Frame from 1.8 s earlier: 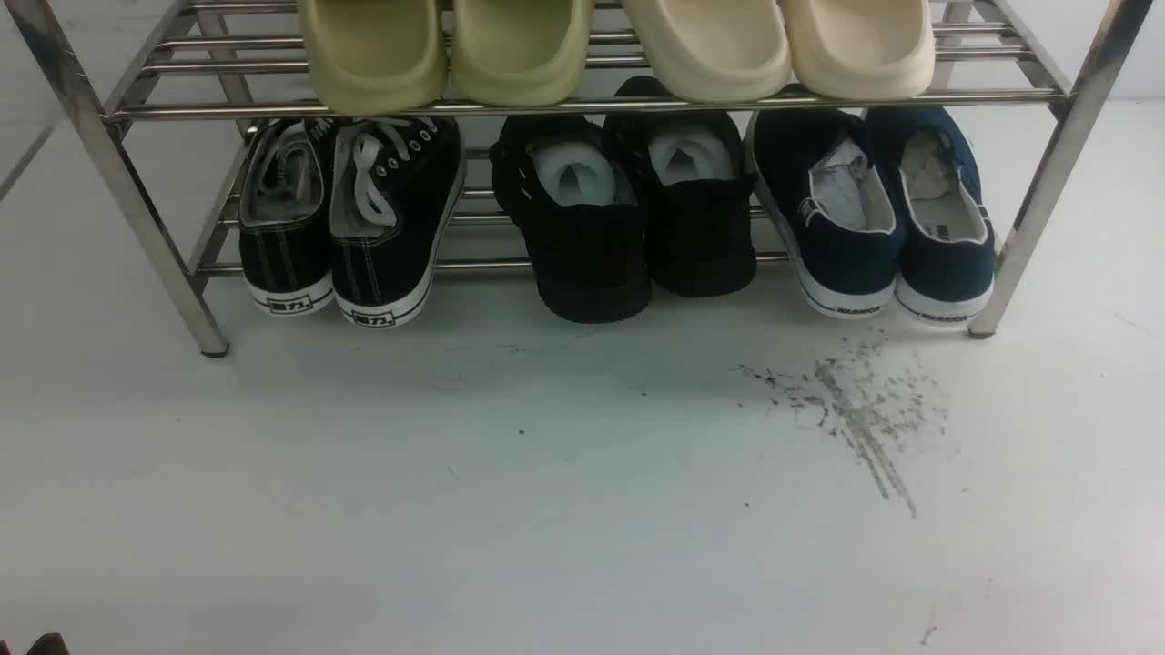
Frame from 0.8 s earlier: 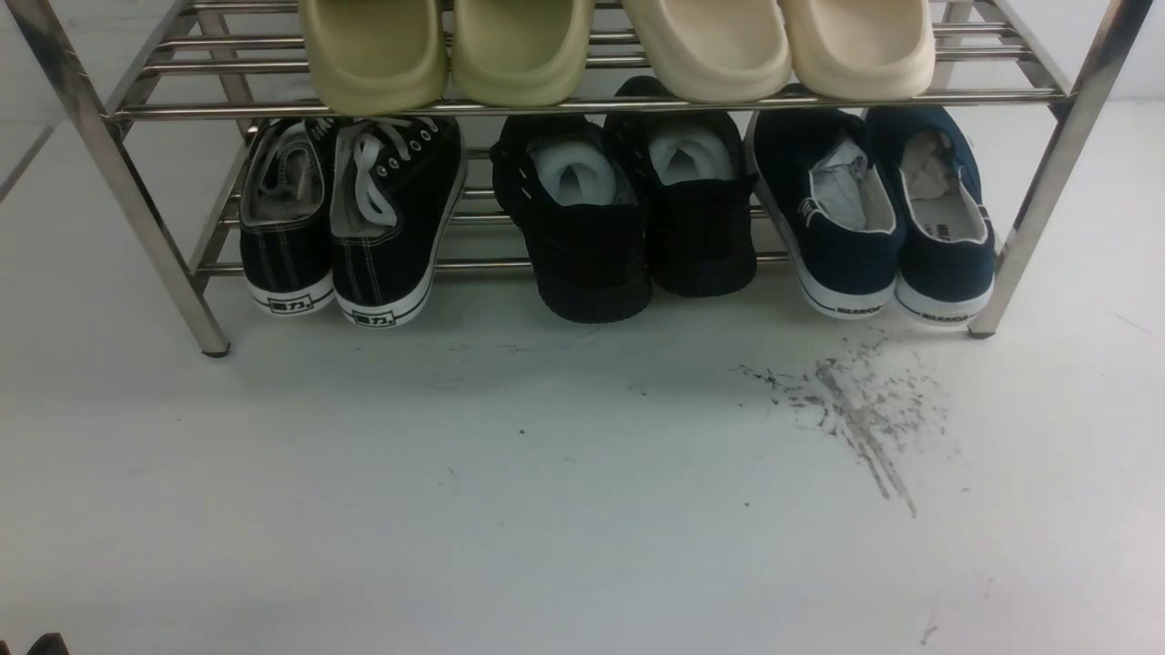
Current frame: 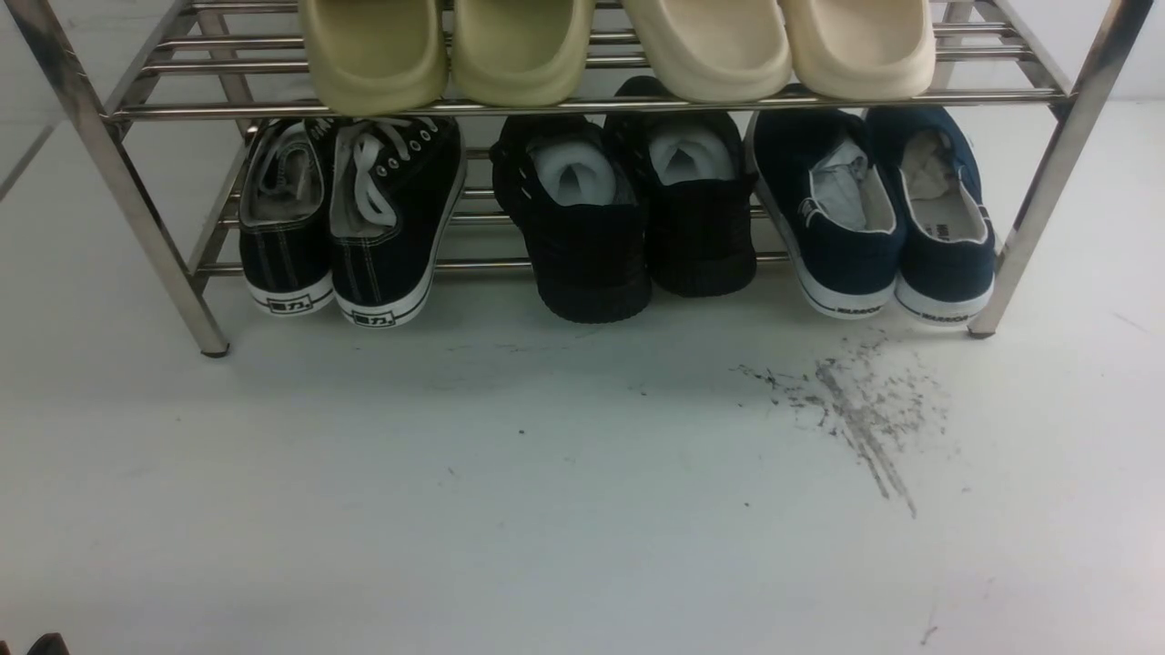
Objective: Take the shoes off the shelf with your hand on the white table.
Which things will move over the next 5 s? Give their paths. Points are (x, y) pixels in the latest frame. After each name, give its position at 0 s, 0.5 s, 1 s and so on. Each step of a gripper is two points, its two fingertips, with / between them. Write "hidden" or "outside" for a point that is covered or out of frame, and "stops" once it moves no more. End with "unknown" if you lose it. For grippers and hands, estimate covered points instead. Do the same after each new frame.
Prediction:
navy slip-on shoe with white stuffing: (826, 211) (826, 211) (826, 211) (826, 211) (826, 211) (826, 211) (826, 212) (830, 217) (844, 221) (857, 221) (861, 236)
navy slip-on shoe with beige stuffing: (932, 213) (932, 213) (932, 213) (932, 213) (932, 213) (932, 213) (932, 213) (935, 217) (942, 229) stops
robot's right gripper: outside outside outside (952, 404)/(964, 406) (790, 218)/(844, 206) (746, 234)/(804, 213) (754, 247)/(809, 220) (764, 262)/(796, 246) (802, 256)/(811, 253) (809, 266)/(817, 262) (813, 284)/(821, 280)

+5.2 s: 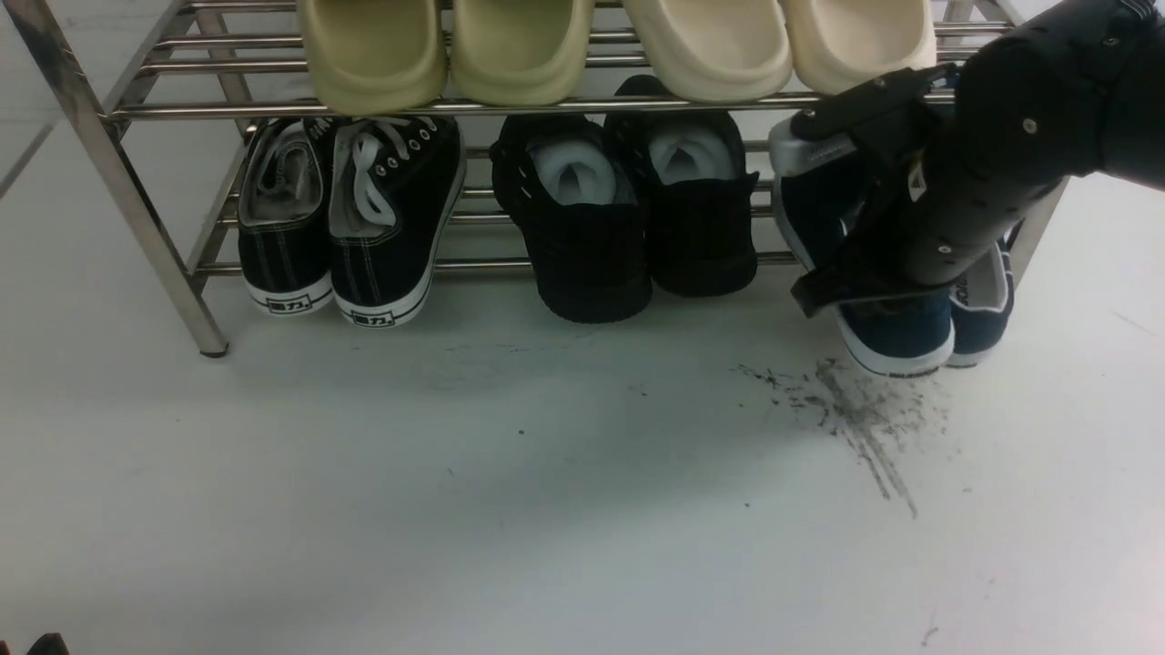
navy slip-on shoe with white stuffing: (863, 247) (871, 277) (914, 318) (840, 422) (675, 488) (587, 494) (555, 492) (542, 491) stops
robot's right gripper: (811, 296)/(819, 293) (811, 298)/(819, 296) (852, 315)/(862, 314) (777, 465)/(787, 462) (561, 542)/(571, 538) (477, 550)/(487, 547) (437, 576)/(452, 571) (406, 574)/(513, 540) (694, 284)/(743, 255) (975, 240)/(977, 240) (871, 264)/(939, 246)

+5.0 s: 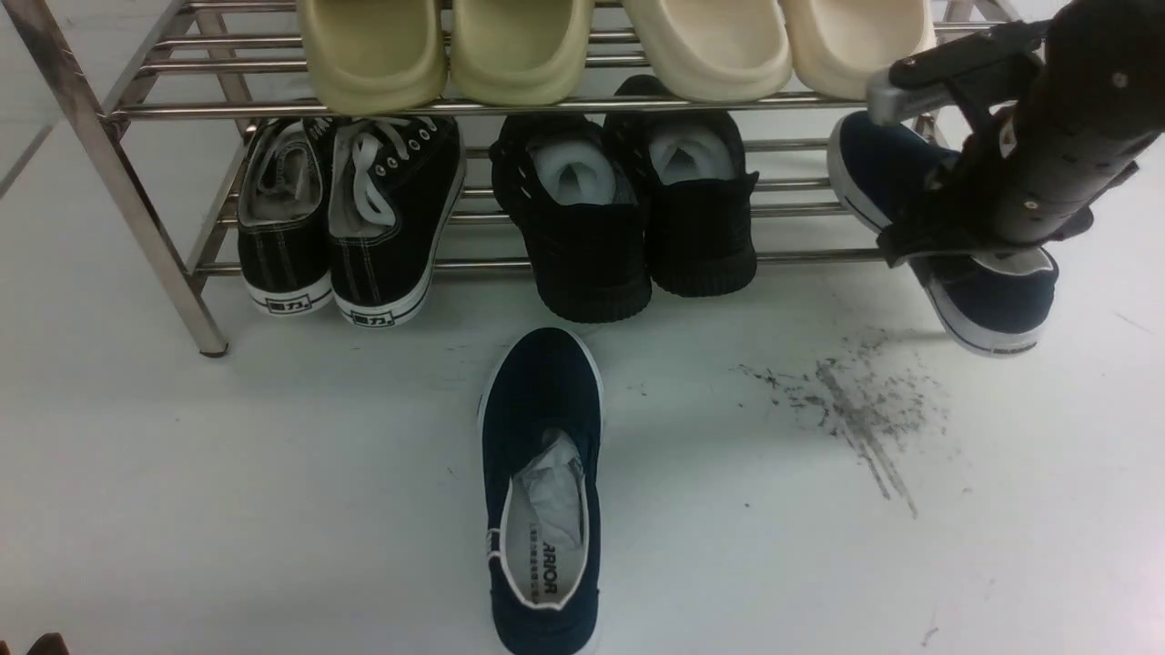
navy slip-on shoe with beige stuffing: (943, 231) (943, 231) (949, 231) (978, 262) (952, 340) (843, 410) (793, 449) (754, 457) (722, 467) (704, 486) (701, 488)
robot's right gripper: (871, 264)/(939, 246) (861, 265)/(932, 240) (870, 278)/(894, 269) (916, 282)/(921, 281) (816, 379)/(822, 378) (725, 430)/(732, 430) (652, 470)/(659, 471) (608, 523)/(617, 524) (596, 540)/(610, 537) (568, 556)/(634, 538) (529, 434)/(616, 403)

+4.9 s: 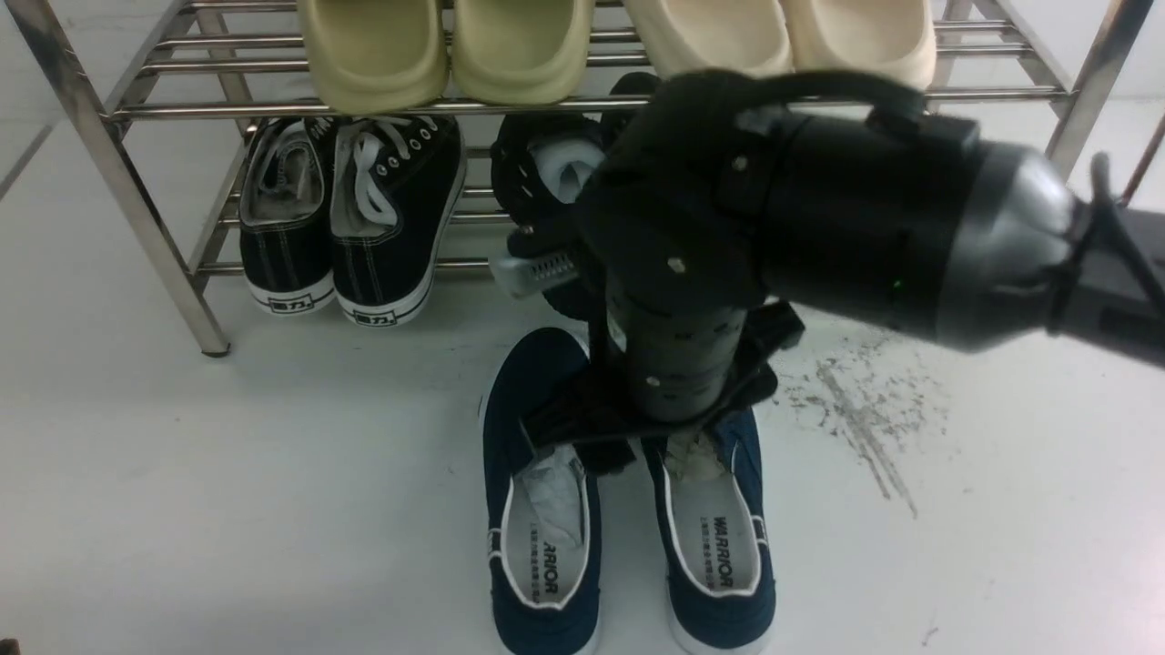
robot's right gripper: (548, 477)/(639, 447) (667, 208)/(684, 202) outside (954, 415)/(954, 414) (959, 394)/(960, 391) (994, 432)/(996, 428) outside outside outside outside outside

